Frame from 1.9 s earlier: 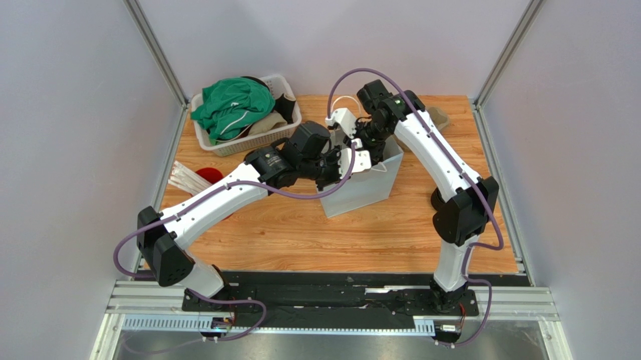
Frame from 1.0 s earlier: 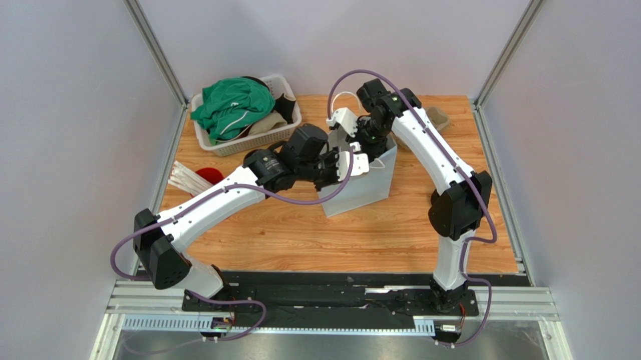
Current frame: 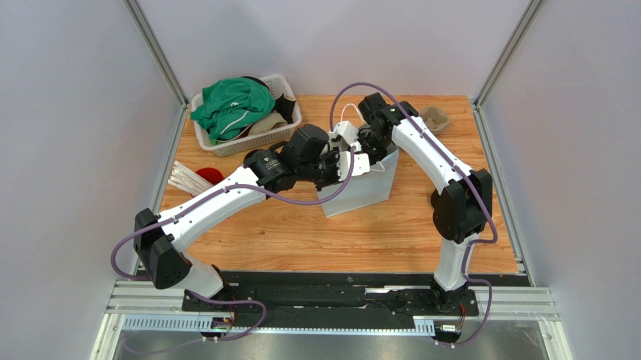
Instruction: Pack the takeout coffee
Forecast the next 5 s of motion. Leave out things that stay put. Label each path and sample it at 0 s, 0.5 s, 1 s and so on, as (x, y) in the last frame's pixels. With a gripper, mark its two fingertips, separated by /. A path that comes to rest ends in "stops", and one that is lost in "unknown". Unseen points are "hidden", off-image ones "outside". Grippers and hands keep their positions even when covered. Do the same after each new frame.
robot's left gripper: (343, 175)/(343, 175) (343, 175)/(343, 175) (343, 174)/(343, 174) (344, 174)/(344, 175) (344, 173)/(344, 174) (338, 150)/(344, 174) (330, 119)/(341, 151) (321, 109)/(331, 141) (336, 121)/(341, 150) (334, 123)/(337, 138) (335, 125)/(337, 138)
robot's right gripper: (368, 172)/(368, 171) (368, 178)/(368, 177) (367, 179)/(367, 179) (369, 179)/(373, 167) (369, 165)/(376, 146) (377, 157)/(389, 135) (385, 142)/(405, 122) (394, 141)/(417, 124) (388, 143)/(408, 130) (389, 141)/(401, 133) (392, 141)/(397, 138)

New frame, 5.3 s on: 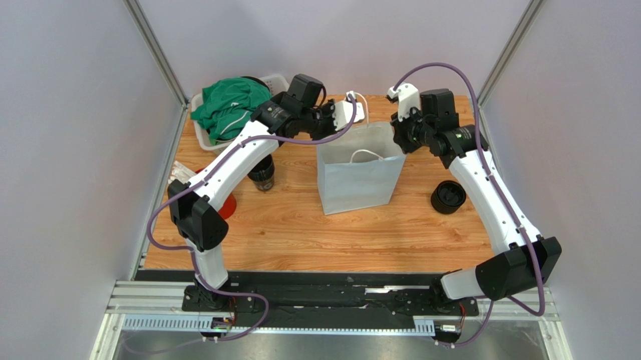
robot's left gripper: (336, 130)/(337, 133) (338, 126)/(338, 126) (337, 118)/(337, 118) (319, 95)/(332, 122) (200, 102)/(231, 122) (178, 157)/(210, 168) (182, 172)/(210, 179) (178, 177)/(206, 182) (173, 175)/(199, 179) (176, 182)/(196, 184) (183, 182)/(192, 183)
robot's right gripper: (395, 140)/(395, 140) (395, 140)/(395, 140) (393, 144)/(393, 144) (384, 149)/(403, 138) (384, 146)/(412, 130) (382, 148)/(410, 132) stops

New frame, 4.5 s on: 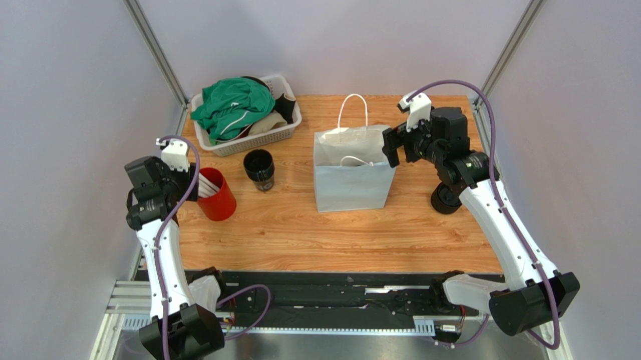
white wrapped straw: (196, 187) (196, 187) (196, 187) (198, 183) (200, 170) (214, 156) (250, 144) (285, 133) (311, 135) (335, 148) (340, 159)
robot's left gripper: (176, 182)/(197, 184) (182, 182)/(192, 183) (188, 184)/(190, 184) (186, 173)/(187, 173) (181, 155)/(183, 156) (197, 145)/(199, 146) (218, 127)/(219, 128) (266, 116)/(267, 116) (302, 121)/(302, 121) (329, 134)/(330, 135) (335, 145)/(335, 146)
robot's right gripper: (384, 149)/(411, 135) (384, 149)/(411, 135) (384, 149)/(411, 135) (386, 148)/(413, 134) (392, 143)/(421, 131) (397, 142)/(426, 131) (402, 139)/(433, 130) (412, 136)/(444, 128) (409, 138)/(439, 130) stops

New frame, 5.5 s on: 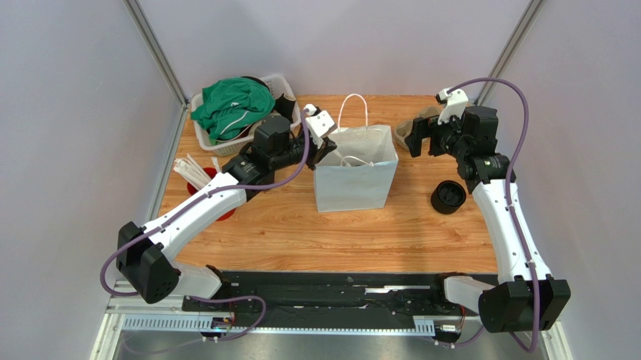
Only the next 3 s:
robot's left gripper: (336, 145)/(336, 146) (334, 145)/(338, 151) (322, 122)/(337, 142) (268, 99)/(295, 118) (203, 105)/(236, 115) (170, 99)/(210, 106) (146, 101)/(192, 107)
robot's right gripper: (406, 139)/(435, 132) (406, 139)/(435, 132) (405, 140)/(434, 132) (405, 140)/(434, 132) (423, 130)/(459, 123) (447, 104)/(490, 96) (459, 107)/(507, 95)

